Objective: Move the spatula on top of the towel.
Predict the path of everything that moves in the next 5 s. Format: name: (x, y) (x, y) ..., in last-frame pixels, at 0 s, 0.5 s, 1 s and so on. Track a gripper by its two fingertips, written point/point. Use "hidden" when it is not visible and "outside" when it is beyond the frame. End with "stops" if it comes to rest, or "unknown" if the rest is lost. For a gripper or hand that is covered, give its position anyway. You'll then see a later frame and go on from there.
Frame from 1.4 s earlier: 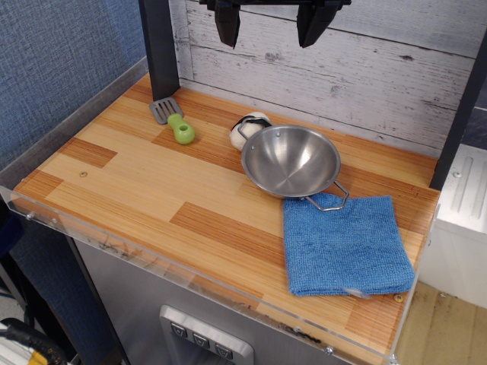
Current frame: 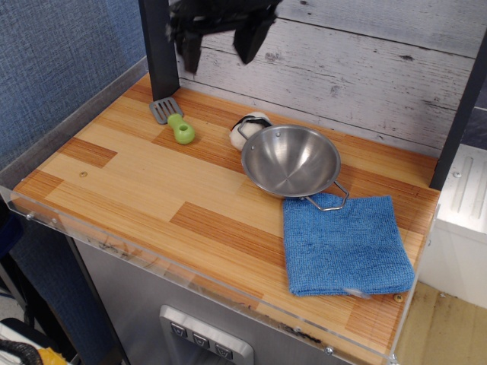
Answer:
spatula with green handle: (173, 120) (173, 120) (173, 120) (173, 120) (177, 121) (176, 115) (174, 92) (213, 50) (297, 47) (306, 117) (304, 188)
black robot gripper: (192, 72)/(246, 62) (182, 95)/(232, 87) (173, 118)/(218, 111) (165, 144)/(207, 137) (178, 141)/(205, 137) (178, 135)/(204, 132) (174, 109)/(202, 106) (208, 74)/(242, 70) (280, 80)/(320, 81) (283, 155)/(326, 163) (275, 221)/(319, 236)

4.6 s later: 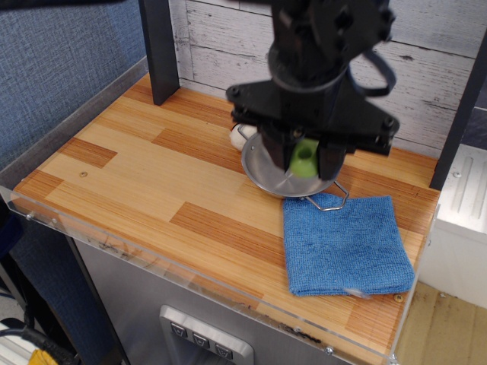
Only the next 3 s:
spatula with green handle: (307, 131) (308, 197) (326, 242) (335, 254) (337, 249) stops
black robot gripper: (283, 170)/(327, 179) (279, 230)/(322, 246) (298, 273)/(336, 294) (307, 278)/(348, 299) (294, 267)/(356, 295) (304, 235)/(373, 260) (300, 147)/(375, 162)

